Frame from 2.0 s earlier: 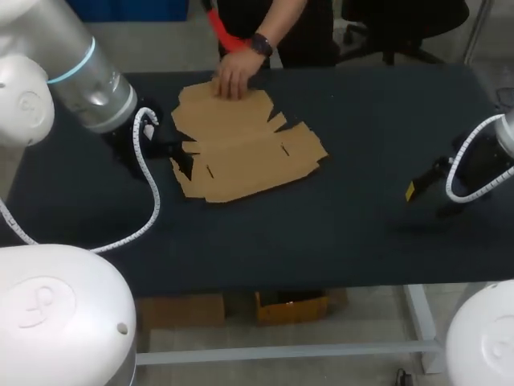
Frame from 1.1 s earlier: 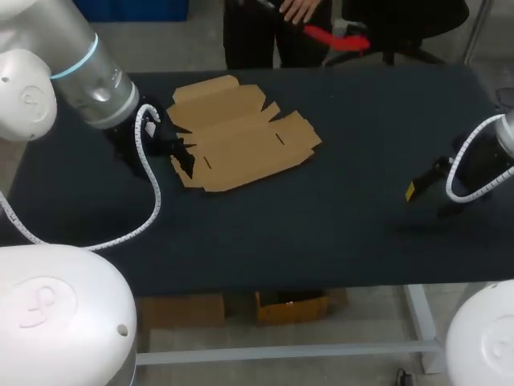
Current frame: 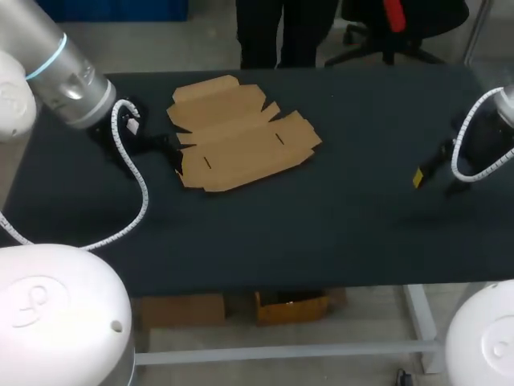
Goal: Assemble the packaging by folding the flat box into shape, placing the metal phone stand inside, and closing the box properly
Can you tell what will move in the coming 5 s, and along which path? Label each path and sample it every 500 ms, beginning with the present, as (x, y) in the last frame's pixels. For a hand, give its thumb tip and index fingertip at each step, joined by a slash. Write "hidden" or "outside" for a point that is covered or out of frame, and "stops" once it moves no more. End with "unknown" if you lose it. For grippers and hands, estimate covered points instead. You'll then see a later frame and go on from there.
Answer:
hand on the left: outside outside outside outside outside outside outside outside outside (310, 37)/(305, 45) (304, 10)/(296, 21)
robot's left gripper: (161, 172) (160, 169) (157, 167) (158, 163) (158, 163) (166, 162) (164, 162) (165, 166) (167, 164) (171, 164) (174, 165)
robot's right gripper: (437, 188) (441, 172) (445, 152) (437, 142) (437, 142) (424, 132) (421, 129) (418, 124) stops

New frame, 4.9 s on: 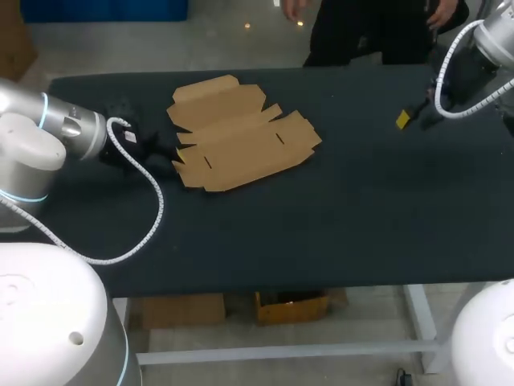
flat brown cardboard box: (236, 136) (236, 136) (238, 136) (243, 142) (253, 152) (264, 160) (273, 166) stops
hand on the right: (428, 22)/(431, 28) (404, 6)/(408, 9) (465, 9)/(469, 10) outside outside outside outside outside outside outside outside
robot's left gripper: (174, 165) (179, 166) (183, 166) (183, 167) (186, 171) (195, 176) (203, 183) (200, 182) (179, 150) (177, 152) (175, 155)
robot's right gripper: (416, 123) (415, 123) (415, 125) (414, 127) (418, 132) (419, 133) (420, 135) (418, 139) (418, 139) (414, 146) (413, 157)

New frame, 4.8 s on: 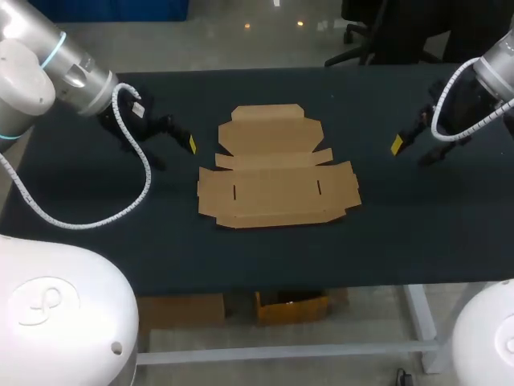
flat brown cardboard box: (275, 169) (275, 169) (275, 169) (275, 169) (275, 169) (278, 172) (283, 183) (285, 187) stops
robot's left gripper: (176, 155) (178, 156) (182, 168) (191, 174) (198, 177) (205, 181) (207, 189) (208, 195) (210, 195) (199, 179) (189, 163)
robot's right gripper: (412, 156) (409, 156) (404, 158) (404, 163) (403, 166) (405, 168) (405, 170) (407, 171) (409, 172) (407, 170) (405, 168)

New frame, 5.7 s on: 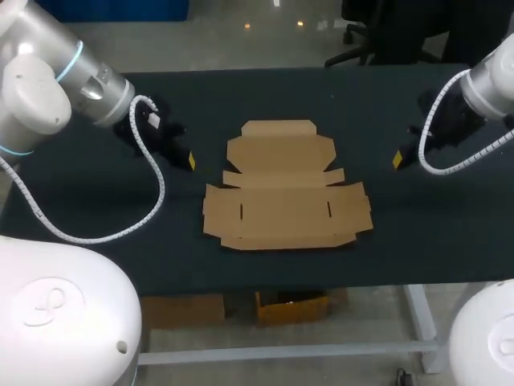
robot's left gripper: (188, 162) (189, 163) (191, 160) (196, 161) (200, 162) (203, 159) (203, 159) (208, 167) (210, 169) stops
robot's right gripper: (402, 163) (402, 166) (400, 164) (390, 161) (387, 167) (384, 171) (383, 174) (378, 172) (373, 172) (366, 172) (363, 174)

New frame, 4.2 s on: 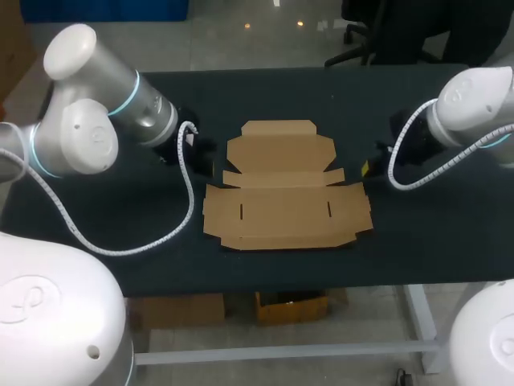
robot's left gripper: (209, 169) (210, 170) (214, 172) (216, 176) (218, 177) (220, 178) (221, 178) (222, 177) (224, 176) (225, 177) (230, 176)
robot's right gripper: (370, 172) (365, 172) (363, 174) (361, 174) (359, 175) (355, 174) (352, 175) (349, 173) (345, 172) (342, 174) (340, 174)

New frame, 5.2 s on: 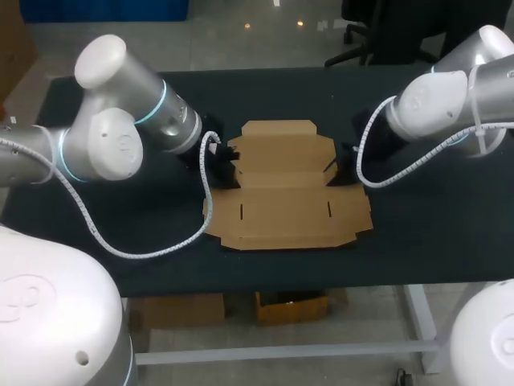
robot's left gripper: (231, 177) (236, 174) (241, 174) (247, 174) (250, 176) (249, 178) (248, 175) (236, 172) (225, 171) (216, 174) (212, 190)
robot's right gripper: (340, 173) (334, 175) (331, 175) (326, 176) (321, 177) (321, 181) (324, 175) (338, 174) (352, 177) (364, 177) (377, 188)

